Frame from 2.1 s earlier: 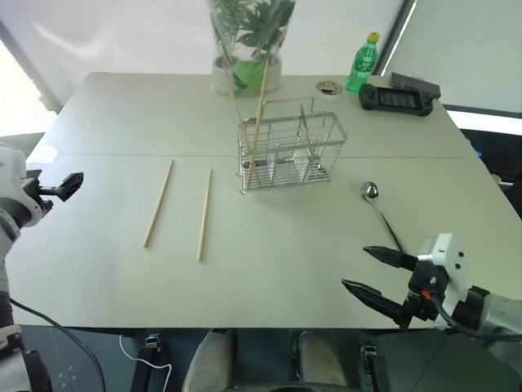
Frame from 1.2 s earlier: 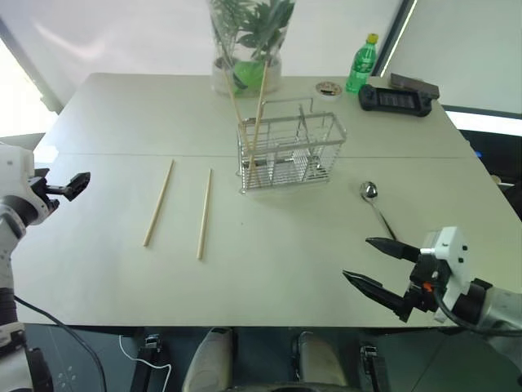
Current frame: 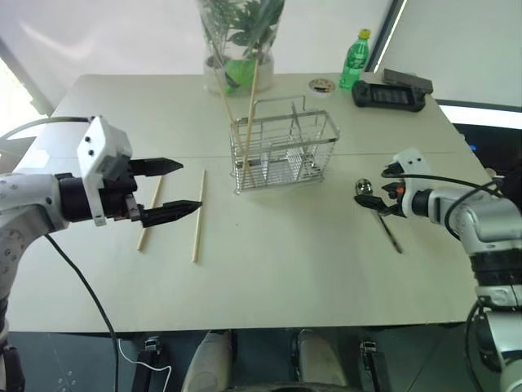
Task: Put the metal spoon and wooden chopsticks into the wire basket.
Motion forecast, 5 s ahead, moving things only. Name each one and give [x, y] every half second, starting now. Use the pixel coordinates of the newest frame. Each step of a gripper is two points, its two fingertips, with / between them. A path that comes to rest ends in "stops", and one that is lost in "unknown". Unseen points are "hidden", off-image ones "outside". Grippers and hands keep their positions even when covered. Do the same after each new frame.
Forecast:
metal spoon: [379, 215] [377, 214] [374, 213] [346, 157] [318, 101] [298, 77] [298, 114] [299, 137] [306, 137] stops
wooden chopstick: [153, 206] [152, 206] [151, 207] [147, 208] [143, 208] [141, 209] [142, 209] [144, 208] [148, 206] [148, 206] [144, 193]
wooden chopstick: [199, 216] [198, 216] [197, 216] [194, 216] [190, 217] [188, 217] [189, 217] [190, 217] [195, 215] stops
left gripper: [202, 203]/[184, 167] [208, 203]/[190, 163] [210, 199]/[193, 158] [209, 182]/[189, 142] [209, 165]/[186, 126] [207, 152]/[182, 113] [206, 150]/[180, 111] [188, 147]/[159, 117] [143, 154]/[109, 146] [165, 177]/[141, 172] [152, 169]/[146, 167]
right gripper: [354, 198]/[381, 174] [357, 202]/[374, 179] [362, 207]/[372, 186] [337, 150]/[346, 137] [311, 94]/[319, 88] [294, 63]/[304, 61] [297, 65]/[321, 63] [315, 66]/[344, 57] [313, 191]/[325, 155] [310, 212]/[323, 177] [312, 211]/[327, 177]

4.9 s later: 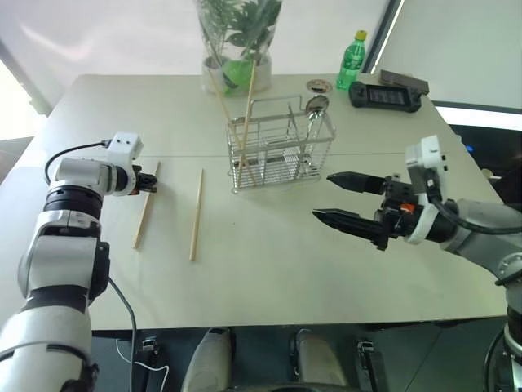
wooden chopstick: [147, 205] [131, 145] [175, 46] [210, 75] [246, 105] [246, 122] [244, 124] [244, 124] [251, 126] stops
wooden chopstick: [197, 215] [196, 214] [198, 214] [200, 214] [201, 213] [199, 214] [196, 214] [196, 214] [202, 213] [190, 213] [179, 132]
left gripper: [157, 180]/[150, 179] [134, 122]/[129, 121] [161, 0]/[155, 0] [208, 30]/[198, 29] [254, 60]/[241, 57] [214, 40]/[177, 30] [207, 132]/[174, 124] [222, 195]/[196, 189] [220, 189]/[197, 186] [201, 187]/[194, 185] [176, 106]/[170, 106]
right gripper: [312, 212]/[326, 177] [312, 207]/[328, 174] [316, 205]/[334, 176] [319, 203]/[338, 175] [321, 200]/[343, 174] [319, 194]/[341, 169] [314, 193]/[336, 168] [312, 195]/[334, 170] [318, 205]/[340, 180] stops

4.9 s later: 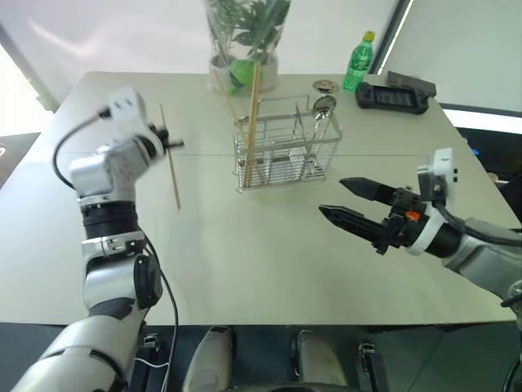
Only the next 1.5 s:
wooden chopstick: [170, 157] [211, 33] [235, 63] [245, 96]
left gripper: [168, 133]/[163, 132] [206, 0]/[200, 0] [236, 32]/[231, 31] [252, 52]/[237, 49]
right gripper: [318, 207]/[338, 180] [322, 204]/[343, 180] [323, 200]/[345, 177] [324, 196]/[347, 173]

